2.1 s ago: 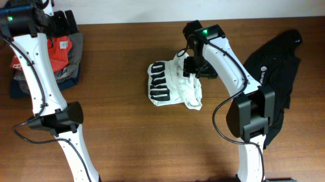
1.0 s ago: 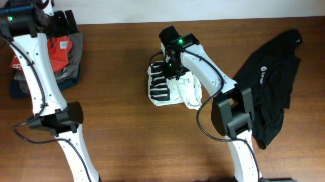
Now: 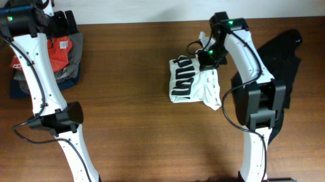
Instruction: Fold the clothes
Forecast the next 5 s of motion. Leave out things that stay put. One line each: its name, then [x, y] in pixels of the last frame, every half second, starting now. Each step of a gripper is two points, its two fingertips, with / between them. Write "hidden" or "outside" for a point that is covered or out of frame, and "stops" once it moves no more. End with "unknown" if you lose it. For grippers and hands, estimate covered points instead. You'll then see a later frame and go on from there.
white shirt with black print: [196, 80] [199, 79] [199, 79] [199, 79] [199, 79] [182, 77] [163, 74] [150, 71] [129, 48] [95, 23] hidden
robot's left gripper: [47, 34]/[75, 27] [50, 37]/[77, 30] [112, 33]/[138, 34] [201, 69]/[222, 81] [216, 76]/[235, 88] [197, 75]/[216, 84] [170, 76]/[185, 83] [164, 78]/[165, 78] [127, 41]/[129, 42] [82, 22]/[85, 23] [14, 3]/[17, 3]
robot's right gripper: [202, 70]/[203, 69] [201, 74]/[221, 74] [240, 45]/[262, 52] [271, 51]/[293, 64] [273, 52]/[294, 65] [269, 52]/[290, 64] [269, 52]/[290, 64] [269, 51]/[290, 63] [268, 51]/[289, 63] [261, 50]/[283, 61] [240, 49]/[262, 57]

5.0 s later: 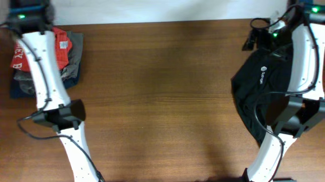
white shirt with black print: hidden [18, 14] [25, 25] [37, 43] [40, 43] [40, 44] [40, 44] [40, 44] [36, 44] stops
robot's left gripper: [19, 4]/[21, 4] outside/[2, 10] [3, 26]/[5, 27] [52, 41]/[58, 44] [59, 49]/[80, 59] [49, 21]/[75, 31] [36, 15]/[36, 15] [45, 38]/[45, 38] [30, 39]/[38, 36] [14, 43]/[15, 43] [19, 55]/[19, 55]
robot's right gripper: [242, 49]/[264, 57] [230, 50]/[252, 56] stops

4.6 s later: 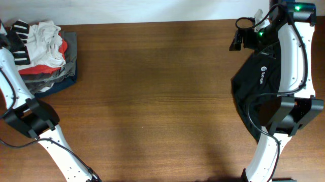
robot's left gripper: [12, 45]/[12, 45] [18, 57]/[18, 57] outside/[17, 42] [20, 40]/[49, 29] [79, 40]/[107, 38] [103, 33]/[132, 37] stops
robot's right gripper: [230, 49]/[252, 55] [230, 50]/[252, 56] [236, 36]/[261, 40] [259, 20]/[292, 21] [273, 50]/[312, 51] [269, 60]/[306, 62] [265, 58]/[300, 60] [283, 41]/outside [235, 92]/[265, 87] [223, 111]/[248, 106] [223, 112]/[248, 107]

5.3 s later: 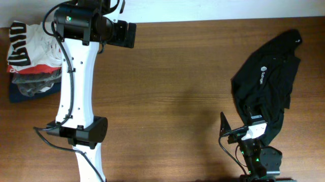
robot's left gripper: [103, 33]/[132, 37] [103, 33]/[132, 37] [104, 26]/[133, 32] [124, 13]/[152, 24] [122, 43]/[148, 55] [112, 94]/[137, 103] [95, 111]/[122, 114] [80, 115]/[108, 115] stops

